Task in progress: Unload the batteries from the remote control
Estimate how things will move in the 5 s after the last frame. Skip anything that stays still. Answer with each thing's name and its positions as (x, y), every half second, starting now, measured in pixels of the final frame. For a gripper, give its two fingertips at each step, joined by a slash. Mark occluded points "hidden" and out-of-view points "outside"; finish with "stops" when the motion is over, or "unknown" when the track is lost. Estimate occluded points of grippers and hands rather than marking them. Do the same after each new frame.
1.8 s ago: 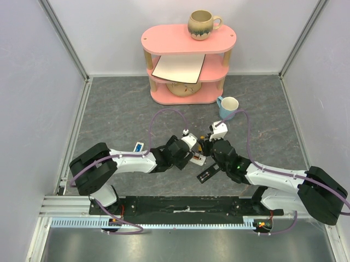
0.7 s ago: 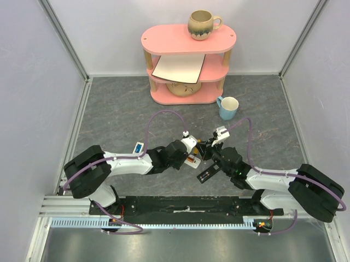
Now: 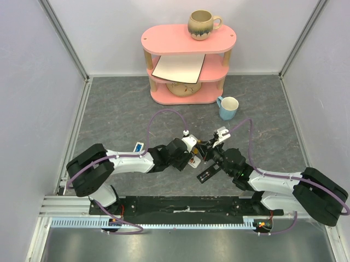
orange-handled screwdriver: (196, 149) (203, 146) (210, 144) (212, 142) (208, 142) (206, 141) (201, 141) (200, 141) (201, 141) (202, 142) (200, 143)
white remote with orange battery bay: (188, 158) (191, 156) (196, 155) stops
orange battery: (191, 159) (195, 157) (200, 154) (199, 152) (198, 152) (198, 152) (198, 153) stops
robot's left gripper: (177, 154)/(186, 162) (178, 155)/(187, 164) (178, 154)/(187, 163) (178, 154)/(187, 162) (180, 154)/(188, 162) (188, 161)/(188, 161) (184, 153)/(184, 153) (184, 153)/(184, 153) (179, 148)/(188, 156) stops
robot's right gripper: (196, 142)/(196, 142) (205, 139)/(206, 139) (215, 137)/(215, 137) (217, 134)/(217, 134) (211, 136)/(211, 136) (207, 133)/(208, 133) (203, 132)/(204, 132) stops

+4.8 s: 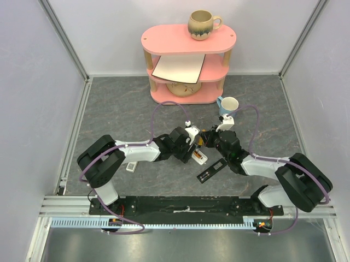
orange-handled screwdriver: (201, 142) (199, 147) (199, 150) (201, 150) (203, 150) (204, 149) (201, 149) (198, 148) (196, 147) (198, 144) (204, 142)
white remote with orange battery bay: (196, 154) (197, 156) (198, 158) (198, 158) (199, 158) (199, 158) (199, 159) (200, 161) stops
orange battery: (198, 155) (197, 158) (197, 160) (197, 160) (197, 160) (197, 160) (197, 160) (195, 158) (192, 156) (192, 150) (192, 150)
robot's left gripper: (181, 149)/(190, 157) (181, 149)/(190, 156) (181, 149)/(190, 156) (181, 149)/(190, 156) (183, 152)/(186, 155) (189, 161)/(189, 161) (191, 163)/(191, 163) (191, 163)/(191, 163) (188, 160)/(188, 160) (175, 152)/(183, 159) (147, 140)/(164, 145)
robot's right gripper: (201, 133)/(202, 133) (200, 139)/(200, 139) (200, 140)/(200, 140) (200, 141)/(200, 141) (205, 141)/(206, 141) (207, 139)/(207, 139) (203, 140)/(203, 141) (198, 138)/(199, 138) (198, 137)/(198, 137) (200, 134)/(200, 134) (206, 131)/(206, 131)

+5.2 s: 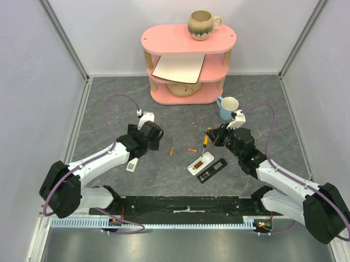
orange-handled screwdriver: (206, 141) (209, 143) (210, 143) (211, 144) (212, 144) (212, 145) (209, 147) (207, 149) (207, 147) (207, 141) (207, 139)
white remote with blue batteries: (135, 157) (135, 157) (136, 157) (153, 160) (171, 176) (173, 182) (173, 182) (173, 180) (172, 172) (175, 153) (178, 157)
robot's left gripper: (135, 140)/(153, 142) (129, 148)/(146, 149) (137, 152)/(140, 152) (154, 150)/(158, 152) (178, 172)/(181, 177) (179, 173)/(185, 184) (173, 171)/(183, 184) (169, 174)/(177, 182) (170, 166)/(175, 170) (173, 138)/(178, 142) (179, 155)/(182, 161)
robot's right gripper: (208, 131)/(208, 131) (211, 132)/(211, 132) (212, 133)/(212, 133) (213, 133)/(213, 133) (214, 133)/(214, 133) (215, 135)/(215, 135) (212, 137)/(212, 137) (207, 138)/(207, 138) (207, 138)/(208, 138) (206, 132)/(206, 132) (208, 127)/(208, 127)

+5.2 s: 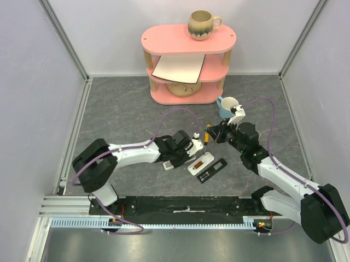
orange-handled screwdriver: (206, 139) (206, 141) (202, 141) (200, 140) (203, 136) (207, 136) (207, 135) (207, 131) (209, 132) stops
white remote with blue batteries: (179, 162) (178, 160) (178, 161) (180, 161) (188, 159) (191, 158) (192, 158) (195, 155) stops
robot's left gripper: (179, 158)/(182, 163) (178, 158)/(181, 163) (174, 157)/(181, 166) (175, 162)/(178, 166) (186, 159)/(189, 163) (186, 155)/(191, 164) (187, 157)/(190, 162) (191, 155)/(194, 160) stops
robot's right gripper: (207, 128)/(207, 128) (206, 130)/(206, 130) (203, 130)/(203, 130) (199, 130)/(199, 130) (204, 126)/(204, 126) (209, 126)/(209, 126) (209, 126)/(210, 126) (210, 120)/(210, 120) (217, 120)/(217, 120) (216, 123)/(216, 123) (213, 124)/(214, 124)

